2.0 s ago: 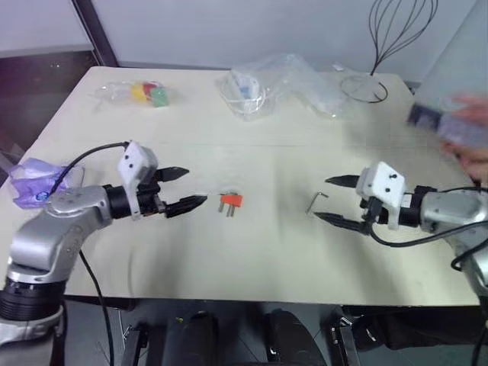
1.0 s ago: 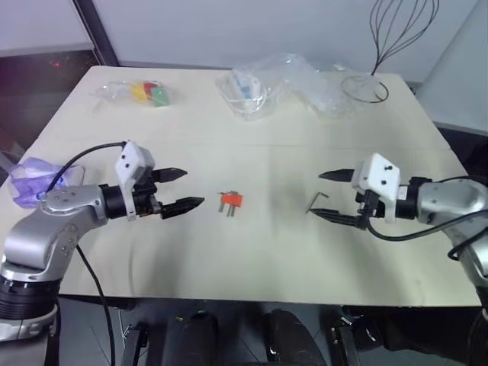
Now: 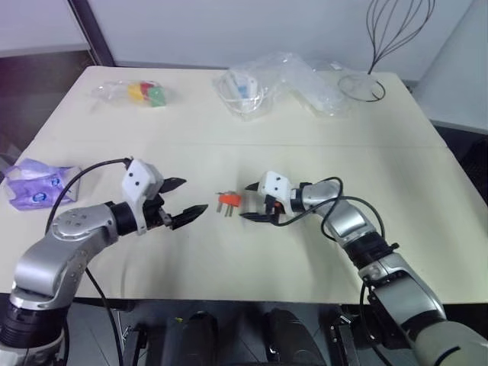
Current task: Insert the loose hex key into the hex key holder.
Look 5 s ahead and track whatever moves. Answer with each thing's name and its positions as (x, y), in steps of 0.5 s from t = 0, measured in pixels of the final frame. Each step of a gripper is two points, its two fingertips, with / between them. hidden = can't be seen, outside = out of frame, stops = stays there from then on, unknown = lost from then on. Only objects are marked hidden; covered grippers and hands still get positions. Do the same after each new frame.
orange hex key holder: (229, 202) (225, 202) (222, 202) (239, 174) (240, 157) (236, 153) (237, 153) (237, 153) (230, 148) (222, 146) (221, 147)
left gripper: (187, 181)/(208, 205) (185, 182)/(207, 207) (183, 184)/(205, 208) (194, 162)/(216, 186) (219, 139)/(235, 159) (229, 141)/(241, 160) (231, 146)/(240, 157) (232, 149)/(240, 155) (226, 145)/(234, 151) (221, 144)/(227, 150) (219, 145)/(226, 151)
right gripper: (244, 188)/(239, 215) (236, 186)/(230, 211) (230, 193)/(228, 207) (246, 178)/(246, 167) (248, 163)/(246, 146) (246, 160)/(244, 142) (246, 161)/(244, 138) (256, 163)/(252, 142) (303, 160)/(286, 171) (313, 177)/(292, 190) (302, 184)/(285, 187)

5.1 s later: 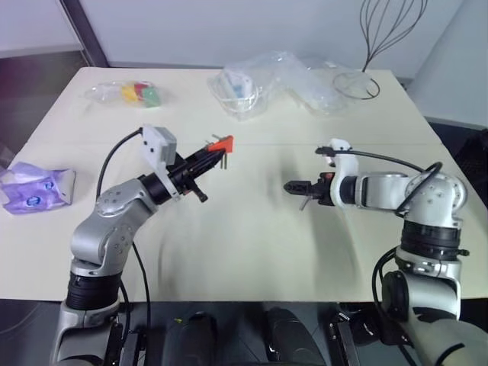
orange hex key holder: (220, 147) (220, 146) (220, 146) (219, 145) (218, 145) (217, 145) (218, 141) (221, 130) (222, 130) stops
silver L-shaped hex key: (309, 198) (309, 198) (309, 198) (309, 198) (306, 195) (301, 183) (275, 127) (246, 77) (239, 86) (232, 89) (231, 88)
left gripper: (219, 145)/(226, 151) (218, 144)/(225, 150) (218, 143)/(225, 149) (217, 143)/(224, 149) (216, 143)/(223, 149) (216, 142)/(223, 148) (216, 138)/(223, 144) (219, 127)/(226, 133) (220, 127)/(227, 133) stops
right gripper: (300, 185)/(284, 187) (297, 188)/(281, 191) (300, 188)/(284, 190) (298, 193)/(283, 196) (298, 190)/(285, 190) (298, 178)/(294, 178) (274, 122)/(270, 123) (246, 68)/(242, 71) (238, 79)/(235, 81) (231, 81)/(227, 83) (230, 81)/(225, 83)

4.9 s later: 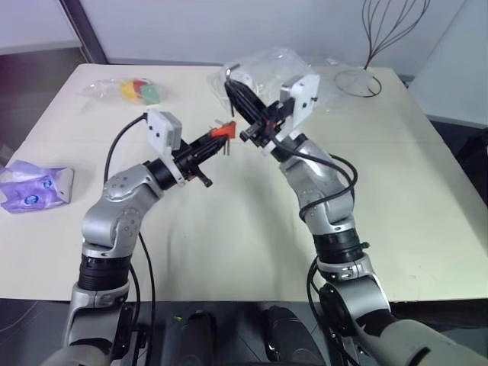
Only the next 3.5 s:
orange hex key holder: (224, 133) (223, 133) (225, 133) (224, 133) (223, 131) (222, 129) (232, 138) (248, 155)
silver L-shaped hex key: (231, 87) (230, 94) (231, 94) (233, 96) (233, 98) (234, 102) (242, 125) (257, 156)
left gripper: (222, 130)/(229, 136) (222, 129)/(229, 135) (223, 130)/(230, 136) (222, 129)/(229, 135) (222, 127)/(229, 133) (221, 125)/(227, 131) (230, 135)/(236, 139) (246, 155)/(252, 155)
right gripper: (230, 79)/(225, 82) (230, 86)/(225, 88) (230, 86)/(225, 88) (232, 88)/(227, 90) (233, 87)/(228, 90) (235, 86)/(227, 90) (260, 98)/(246, 104) (293, 119)/(278, 124)

